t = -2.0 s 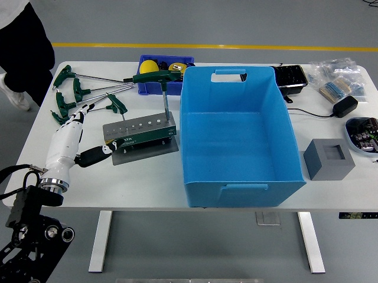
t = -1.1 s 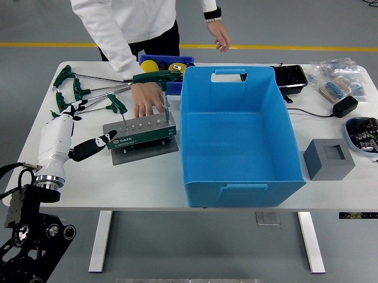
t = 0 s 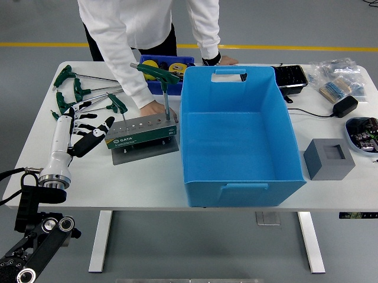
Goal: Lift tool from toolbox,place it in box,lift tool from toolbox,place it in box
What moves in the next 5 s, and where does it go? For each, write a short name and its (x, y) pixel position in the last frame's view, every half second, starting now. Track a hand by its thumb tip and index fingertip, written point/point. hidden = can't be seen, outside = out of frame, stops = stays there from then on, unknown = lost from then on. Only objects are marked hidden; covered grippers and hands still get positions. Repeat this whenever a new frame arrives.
small green T-handle hex key: (119, 108) (119, 108) (119, 108) (119, 108) (119, 107) (118, 108) (118, 107) (118, 107) (119, 107) (118, 84) (120, 69)
left robot hand: (113, 118)/(92, 103) (101, 104)/(105, 111) (92, 111)/(109, 124) (97, 122)/(125, 134) (94, 111)/(121, 125) (94, 104)/(120, 119) (97, 101)/(121, 117) (95, 96)/(118, 111) (100, 86)/(126, 101) (96, 60)/(124, 74) (105, 37)/(126, 54)
human hand on the left: (177, 121)/(165, 120) (177, 121)/(165, 120) (177, 121)/(165, 120) (177, 121)/(165, 120) (153, 115)/(144, 117) (144, 116)/(135, 120) (145, 115)/(135, 120) (145, 114)/(135, 120) (145, 114)/(135, 120) (146, 114)/(136, 119) (156, 114)/(145, 119)

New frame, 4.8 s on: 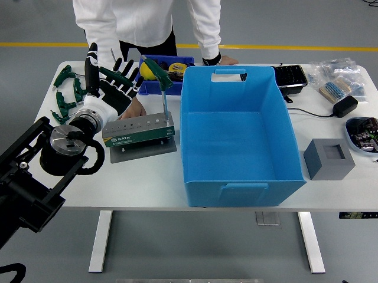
small green T-handle hex key: (115, 72) (127, 64) (128, 71) (198, 85) (239, 111) (213, 128) (219, 148) (233, 166) (229, 161) (223, 155) (221, 152)
large light blue bin: (238, 139) (238, 139) (238, 139) (238, 139) (238, 139) (238, 139) (255, 149) (273, 159) (269, 152) (261, 143) (258, 139)
left robot hand: (94, 43)/(120, 58) (121, 27)/(135, 48) (156, 44)/(145, 60) (236, 93)/(215, 87) (265, 133)/(249, 114) (221, 138)/(220, 119) (233, 148)/(234, 122) (264, 154)/(262, 119) (277, 136)/(274, 98) (223, 92)/(211, 64) (162, 69)/(153, 64)
human hand on the left: (146, 115)/(136, 120) (171, 112)/(158, 117) (175, 120)/(162, 119) (174, 120)/(162, 119) (176, 121)/(163, 119) (176, 124)/(165, 122) (177, 126)/(165, 123) (177, 127)/(165, 124) stops
human hand on the right: (217, 66)/(237, 64) (217, 66)/(237, 64) (217, 66)/(237, 64) (217, 66)/(237, 64) (217, 66)/(237, 64) (217, 66)/(237, 64) (236, 55)/(260, 54) (251, 57)/(276, 61) (238, 78)/(253, 87) (230, 72)/(242, 81) (227, 71)/(238, 80)

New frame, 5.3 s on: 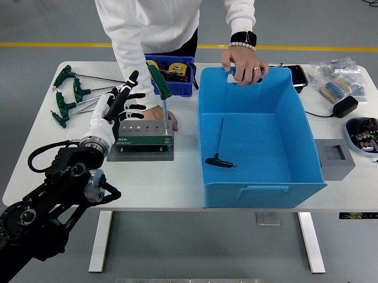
left robot hand: (136, 71)/(137, 83) (146, 82)/(135, 74) (154, 107)/(133, 88) (159, 109)/(136, 89) (169, 110)/(146, 89) (175, 108)/(152, 89) (177, 108)/(154, 89) (180, 109)/(156, 90) (180, 107)/(155, 88) (176, 108)/(154, 88) (176, 104)/(154, 88)
human hand on the right: (227, 71)/(237, 80) (227, 71)/(237, 80) (227, 71)/(236, 80) (227, 71)/(236, 80) (227, 71)/(235, 80) (230, 63)/(238, 72) (238, 39)/(251, 45) (231, 66)/(249, 63) (234, 67)/(253, 66) stops

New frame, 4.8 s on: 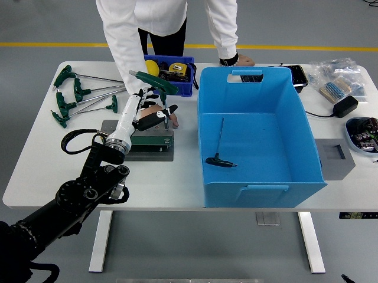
large green T-handle hex key: (159, 94) (159, 94) (159, 94) (159, 94) (159, 94) (160, 95) (162, 97) (162, 99) (162, 100) (161, 102) (156, 105)
left robot hand: (177, 106)/(155, 88) (175, 100)/(152, 87) (190, 108)/(167, 95) (186, 106)/(164, 93) (176, 102)/(158, 92) (177, 105)/(160, 97) (179, 102)/(161, 93) (180, 102)/(162, 95) (186, 104)/(166, 98) (187, 105)/(167, 102) (185, 102)/(166, 100)
right robot hand: (343, 282)/(342, 275) (343, 282)/(341, 274) (343, 282)/(342, 274) (343, 282)/(341, 271) (341, 282)/(339, 269) stops
human hand on the left: (177, 128)/(164, 125) (177, 128)/(164, 125) (177, 128)/(164, 125) (177, 128)/(164, 125) (177, 128)/(164, 125) (177, 129)/(164, 126) (178, 130)/(165, 129) (179, 133)/(166, 131) (180, 134)/(167, 131) (179, 135)/(167, 132) (178, 135)/(169, 141)

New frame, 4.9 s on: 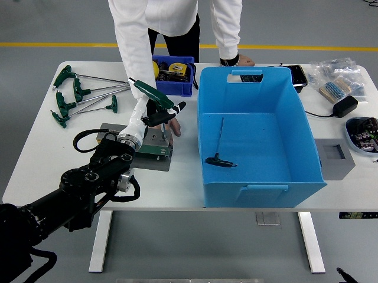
large green T-handle hex key: (157, 104) (154, 107) (154, 104) (163, 91) (172, 76) (180, 54) (198, 51) (207, 72) (214, 83) (249, 103) (235, 106)
left robot hand: (185, 103)/(166, 101) (184, 99)/(165, 97) (187, 93)/(168, 92) (193, 75)/(175, 78) (199, 55)/(181, 62) (207, 28)/(189, 39) (226, 20)/(207, 36) (235, 44)/(215, 57) (242, 55)/(223, 68) (281, 77)/(260, 94) (268, 84)/(247, 96)
right robot hand: (339, 282)/(337, 269) (339, 282)/(337, 269) (340, 282)/(338, 271) (341, 282)/(339, 272) (342, 282)/(341, 274) (344, 282)/(342, 279) (345, 282)/(343, 279) (345, 282)/(344, 276) stops
human hand on the left: (179, 136)/(171, 143) (172, 131)/(161, 133) (137, 59)/(120, 64) (110, 49)/(95, 53) (89, 42)/(74, 45) (89, 44)/(75, 46) (87, 43)/(75, 45) (88, 40)/(75, 42) (83, 31)/(70, 32) (96, 22)/(83, 21) (99, 24)/(85, 25)
human hand on the right: (234, 67)/(253, 66) (234, 67)/(253, 66) (234, 67)/(253, 66) (232, 46)/(244, 51) (228, 29)/(235, 39) (221, 29)/(226, 39) (221, 30)/(227, 40) (225, 33)/(233, 39) (207, 61)/(222, 80) (200, 61)/(210, 77) (224, 59)/(236, 69)

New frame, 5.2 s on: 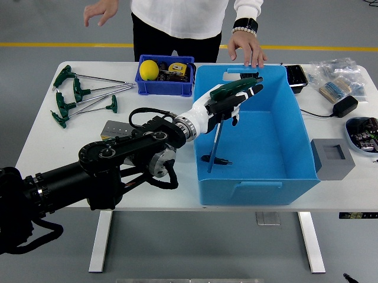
large green T-handle hex key: (230, 107) (220, 108) (233, 131) (232, 153) (232, 162) stops
left robot hand: (262, 87)/(241, 97) (255, 89)/(239, 94) (260, 93)/(245, 98) (279, 96)/(267, 96) (305, 114)/(300, 108) (217, 46)/(234, 60) (126, 48)/(140, 52) (116, 79)/(119, 70) (141, 91)/(127, 65) (127, 96)/(100, 37) (94, 77)/(76, 54)
human hand on the left: (100, 25)/(86, 26) (103, 25)/(90, 27) (106, 25)/(93, 27) (110, 19)/(98, 21) (109, 4)/(101, 3) outside outside outside outside outside outside
human hand on the right: (233, 59)/(246, 65) (233, 61)/(246, 65) (233, 62)/(246, 64) (236, 61)/(245, 66) (233, 61)/(246, 66) (178, 27)/(187, 30) (79, 28)/(86, 31) outside outside outside outside

